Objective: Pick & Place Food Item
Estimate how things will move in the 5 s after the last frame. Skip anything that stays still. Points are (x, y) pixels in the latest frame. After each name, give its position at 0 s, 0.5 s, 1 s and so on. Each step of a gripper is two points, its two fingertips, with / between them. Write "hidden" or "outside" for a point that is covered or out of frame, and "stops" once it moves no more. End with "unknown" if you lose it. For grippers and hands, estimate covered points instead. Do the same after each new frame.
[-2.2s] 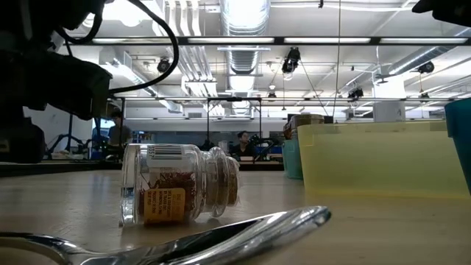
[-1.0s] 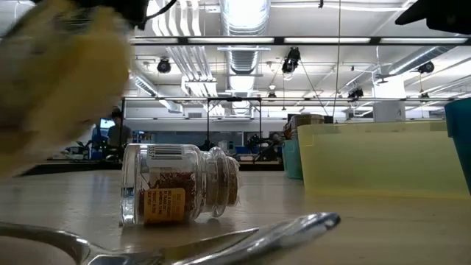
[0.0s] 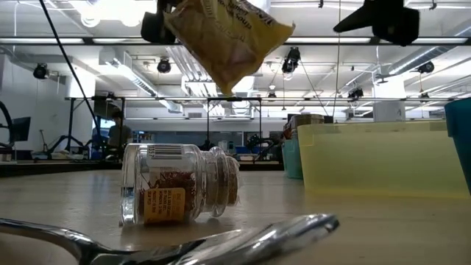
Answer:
yellow soup packet: (228, 37) (232, 32) (234, 27) (235, 22) (236, 20) (235, 17) (236, 16) (258, 23) (322, 40) hidden hidden
robot's left gripper: outside outside outside outside outside outside outside outside (227, 3)/outside (221, 4)/outside (221, 5)/outside
robot's right gripper: outside/(336, 29) outside/(304, 31) outside/(297, 47) outside/(287, 47) (272, 8)/(282, 40) (277, 23)/(279, 30) (280, 18)/(281, 19) (289, 5)/(289, 6) outside outside outside

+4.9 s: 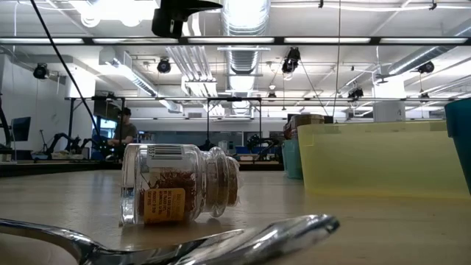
yellow soup packet: hidden hidden hidden hidden (468, 52) (460, 66) (451, 79) (446, 79) (448, 78) (450, 76) (452, 72)
dark teal plastic bin: (463, 141) (463, 141) (463, 141) (462, 143) (458, 150) (452, 154) (447, 156) stops
robot's left gripper: (222, 5)/outside (221, 6)/outside (219, 10)/outside (219, 10)/outside (219, 10)/outside (219, 10)/outside (219, 11)/outside (219, 10)/outside (218, 11)/outside (215, 2)/outside outside

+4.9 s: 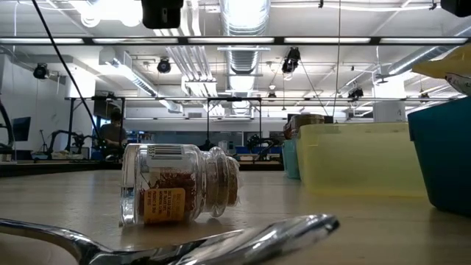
corked glass saffron jar: (179, 184) (179, 184) (179, 184) (179, 184) (179, 184) (179, 184) (179, 184) (179, 183) (183, 183) (235, 110) (305, 1)
robot's left gripper: outside outside (197, 15)/outside (183, 35)/outside (179, 122)/(178, 82) (174, 161)/(169, 148) (172, 173)/(165, 170) (168, 193)/(159, 201) (169, 195)/(164, 198) (204, 139)/(221, 111) (282, 17)/outside
robot's right gripper: outside outside outside/(461, 12) outside/(444, 15) outside/(442, 15) outside/(441, 17) outside/(439, 17) outside/(441, 21) outside/(442, 21) outside/(438, 17) outside

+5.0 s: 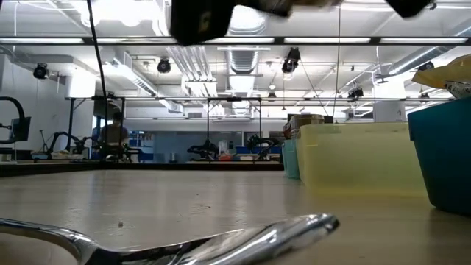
robot's left gripper: (282, 17)/outside outside outside outside outside outside outside outside outside outside outside

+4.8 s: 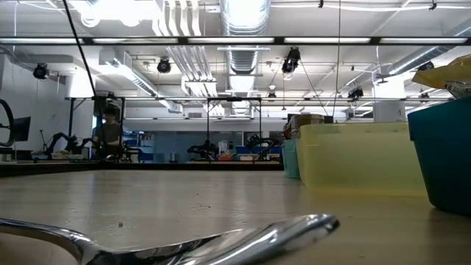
corked glass saffron jar: hidden (324, 1) (358, 40) (373, 74) (377, 116) hidden hidden hidden hidden hidden hidden
robot's right gripper: outside outside (354, 32)/(365, 42) (367, 69)/(379, 74) (369, 111)/(382, 115) (380, 133)/(392, 134) (377, 150)/(387, 150) (376, 159)/(386, 159) (369, 160)/(390, 160) (363, 145)/(386, 148) (356, 97)/(377, 114)

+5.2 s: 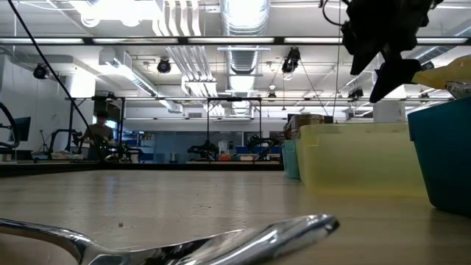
metal spoon: (166, 247) (166, 247) (166, 247) (166, 247) (166, 247) (166, 247) (166, 247) (155, 240) (141, 233) (141, 184) (163, 72)
robot's left gripper: outside outside (69, 46)/outside (120, 65)/outside (141, 101)/outside (105, 164)/outside (115, 214)/outside (82, 227)/outside (36, 245)/(26, 248) (26, 182)/(17, 182) (125, 70)/(124, 67)
robot's right gripper: (354, 77)/(371, 102) (346, 78)/(365, 106) (335, 70)/(355, 101) (332, 62)/(351, 94) (334, 10)/(346, 55) outside/(340, 41) outside/(335, 43) outside/(334, 42) outside/(334, 42) outside/(344, 30) outside/(341, 7)

